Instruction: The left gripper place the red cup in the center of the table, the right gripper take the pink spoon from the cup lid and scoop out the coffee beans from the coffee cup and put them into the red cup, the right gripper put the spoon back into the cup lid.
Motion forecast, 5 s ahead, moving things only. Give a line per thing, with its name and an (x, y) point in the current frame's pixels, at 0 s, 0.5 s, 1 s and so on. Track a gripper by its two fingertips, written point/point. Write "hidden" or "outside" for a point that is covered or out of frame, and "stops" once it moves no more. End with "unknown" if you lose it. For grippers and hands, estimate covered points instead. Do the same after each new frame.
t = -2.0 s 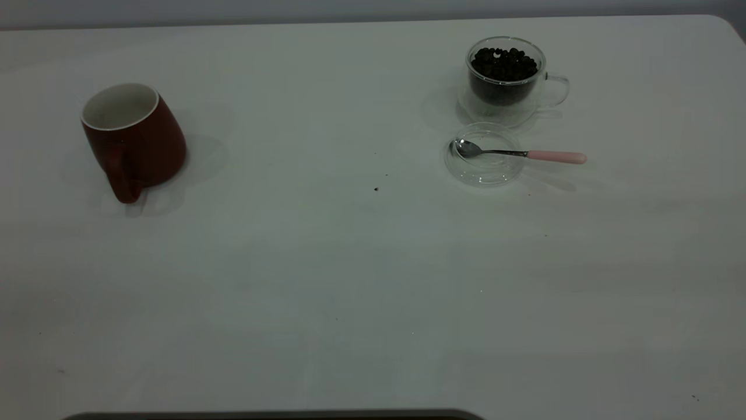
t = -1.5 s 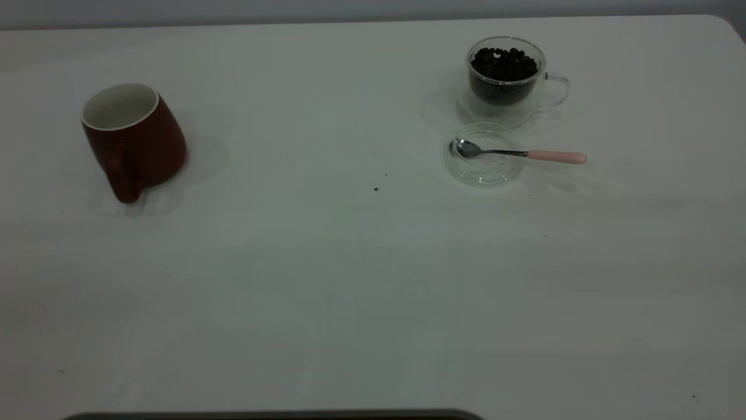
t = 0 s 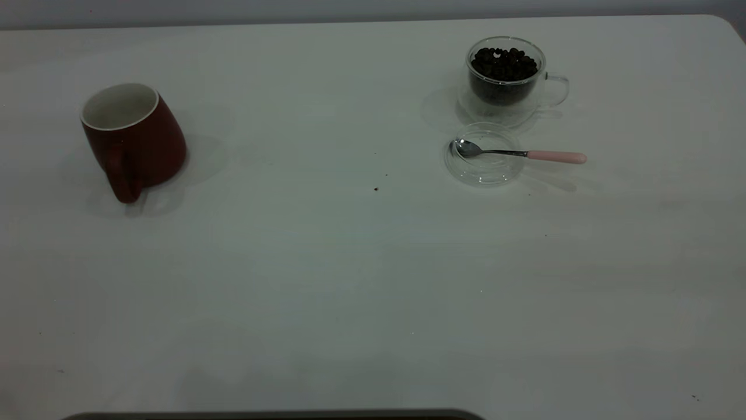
red cup: (134, 139) (134, 139) (134, 139) (187, 138) (256, 137) (314, 136) (336, 134) stops
robot's left gripper: outside outside outside (74, 101)/(77, 144) (166, 117)/(164, 161) (278, 109)/(287, 153) (197, 60)/(223, 102) outside outside outside outside

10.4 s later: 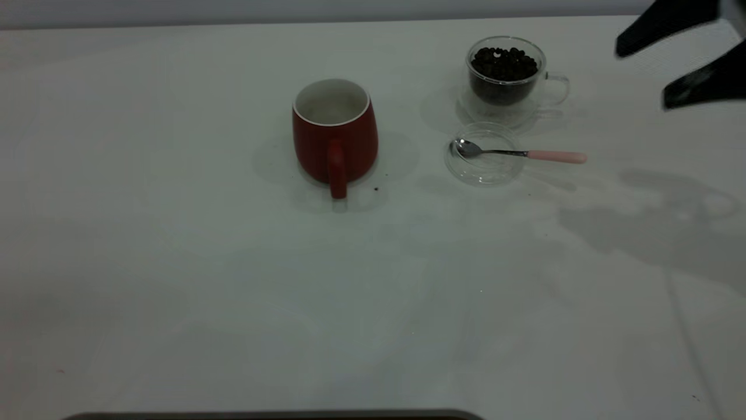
pink-handled spoon: (519, 153) (519, 153) (519, 153) (519, 153) (515, 149) (510, 140) (502, 142) (524, 88) (553, 25) (558, 41) (560, 57)
clear cup lid: (484, 154) (484, 154) (484, 154) (484, 154) (481, 153) (475, 152) (469, 152) stops
robot's right gripper: (621, 52)/(666, 102) (578, 110)/(610, 157) (555, 137)/(582, 182) (542, 127)/(563, 169) (542, 127)/(557, 159) (540, 121)/(551, 144) (544, 131)/(547, 138) (572, 84)/(576, 91) (602, 4)/(606, 10) (604, 25)/(609, 31) (599, 45)/(603, 52)

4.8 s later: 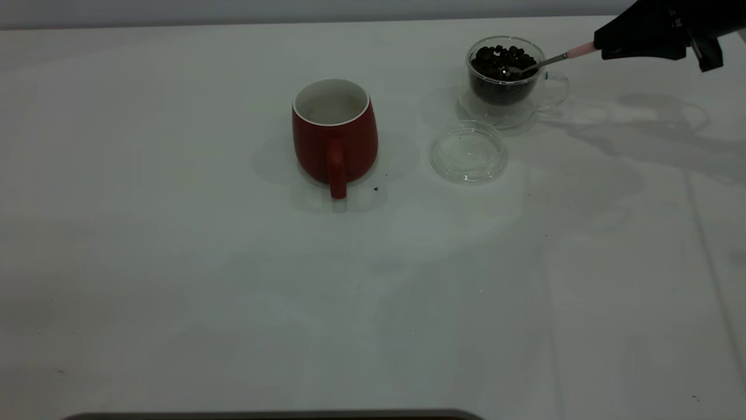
pink-handled spoon: (559, 57) (561, 56) (568, 53) (571, 46) (569, 39) (523, 44) (449, 56) (419, 56) (417, 48) (416, 40) (460, 64)
spoonful of coffee beans: (504, 65) (503, 65) (507, 61) (509, 53) (509, 45) (464, 50) (390, 63) hidden hidden hidden hidden
robot's right gripper: (598, 44)/(602, 51) (603, 44)/(606, 52) (612, 46)/(614, 54) (621, 34)/(622, 42) (623, 28)/(624, 37) (582, 33)/(584, 42) (498, 40)/(499, 49) (441, 39)/(443, 48) (439, 42)/(442, 47) (441, 41)/(443, 46) (512, 20)/(514, 29)

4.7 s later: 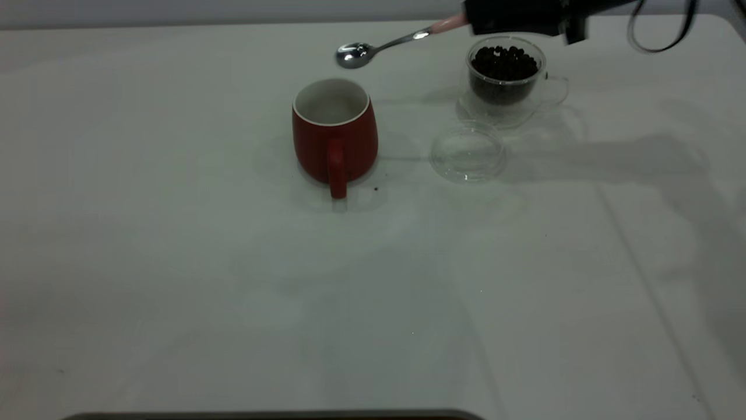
pink-handled spoon: (415, 36) (495, 87) (518, 130) (514, 133) (507, 143) (503, 144) stops
robot's right gripper: (471, 16)/(473, 23) (549, 62)/(552, 71) (567, 125)/(570, 133) (555, 124)/(558, 132) (548, 139)/(551, 146) (545, 134)/(548, 141) (539, 143)/(541, 150) (537, 137)/(543, 157) (546, 132)/(558, 168) (651, 115)/(681, 152) outside

